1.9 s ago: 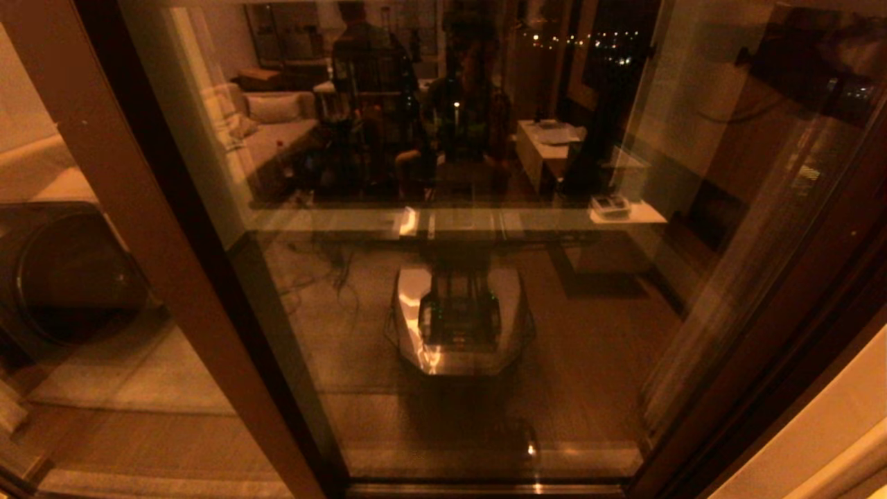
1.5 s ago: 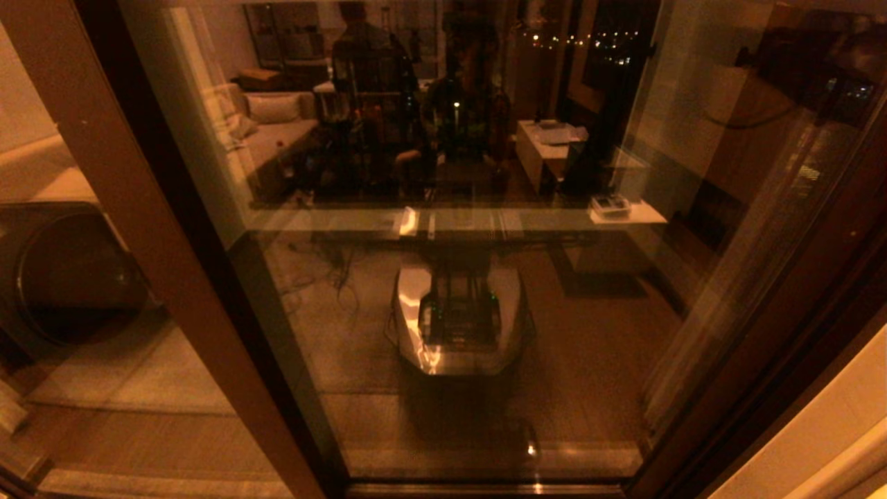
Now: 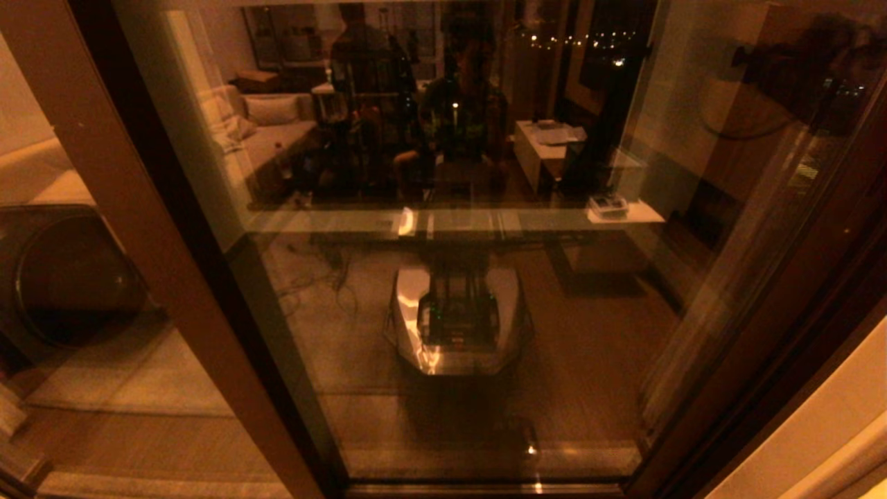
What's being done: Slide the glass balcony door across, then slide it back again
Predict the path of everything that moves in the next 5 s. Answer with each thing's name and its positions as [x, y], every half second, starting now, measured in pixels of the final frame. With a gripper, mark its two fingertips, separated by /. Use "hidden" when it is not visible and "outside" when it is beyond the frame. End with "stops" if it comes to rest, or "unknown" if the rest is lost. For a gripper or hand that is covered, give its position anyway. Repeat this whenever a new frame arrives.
brown-framed sliding glass door: [488, 233] [481, 233] [468, 233] [453, 233] [439, 233] [430, 233] [410, 233] [391, 233] [380, 233] [370, 233] [360, 233]
black robot gripper: outside outside outside [861, 157]/[857, 165] [843, 156]/[838, 164] [831, 157]/[827, 165] [805, 157]/[801, 165] [779, 157]/[775, 165] [767, 158]/[763, 166] [756, 159]/[752, 168] [744, 161]/[741, 169]

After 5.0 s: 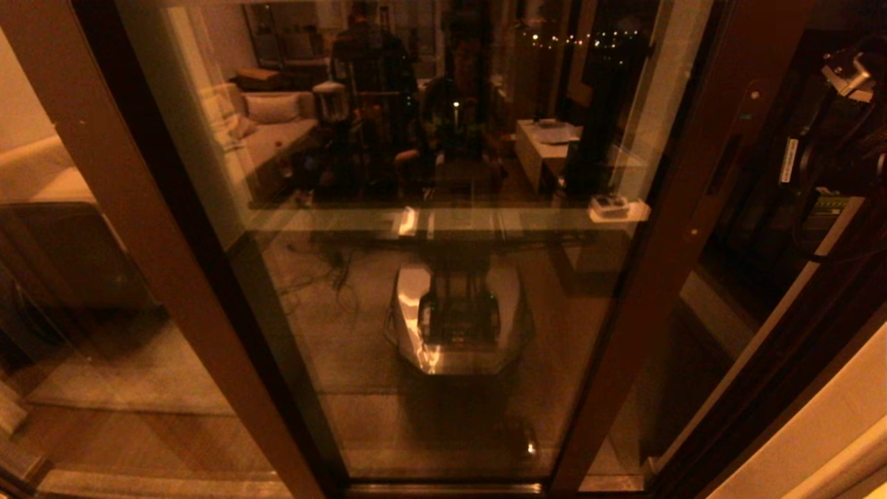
brown-framed sliding glass door: [360, 233] [355, 233] [344, 233] [327, 233] [312, 233] [309, 233] stops
black robot gripper: [744, 161]/[741, 169] [737, 156]/[734, 164] [722, 157]/[720, 165] [699, 160]/[696, 168] [678, 163]/[675, 171] [667, 168]/[665, 176] [653, 179]/[652, 187] [651, 183]/[650, 191] [654, 167]/[653, 175] [657, 150]/[656, 159] [651, 145]/[650, 153]

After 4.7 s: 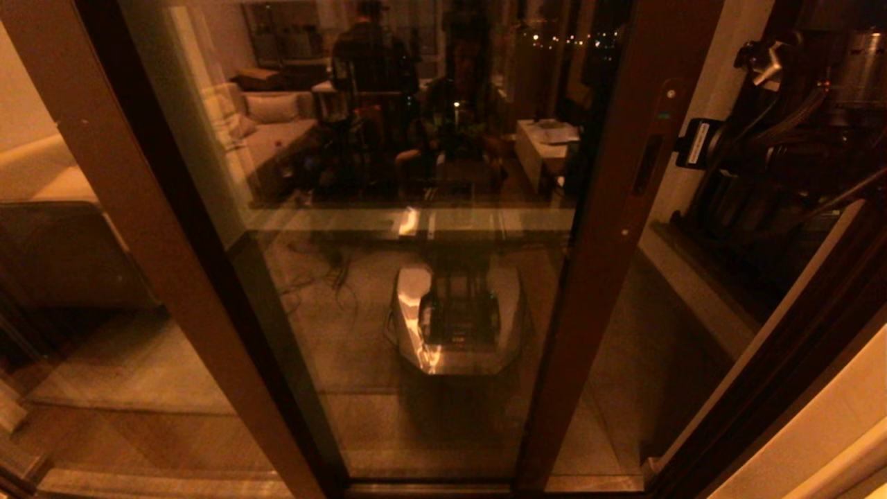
brown-framed sliding glass door: [304, 233] [304, 233] [303, 233] [301, 233] [293, 233] [281, 233] [274, 233] [272, 233] [271, 233] [265, 233] [245, 233]
black robot gripper: [658, 143]/[657, 151] [644, 146]/[643, 155] [641, 147]/[640, 156] [639, 149]/[638, 157] [630, 152]/[629, 160] [616, 155]/[614, 163] [606, 158]/[605, 167] [604, 159]/[602, 168] [601, 160]/[600, 169] [593, 162]/[591, 170] [571, 166]/[570, 175]

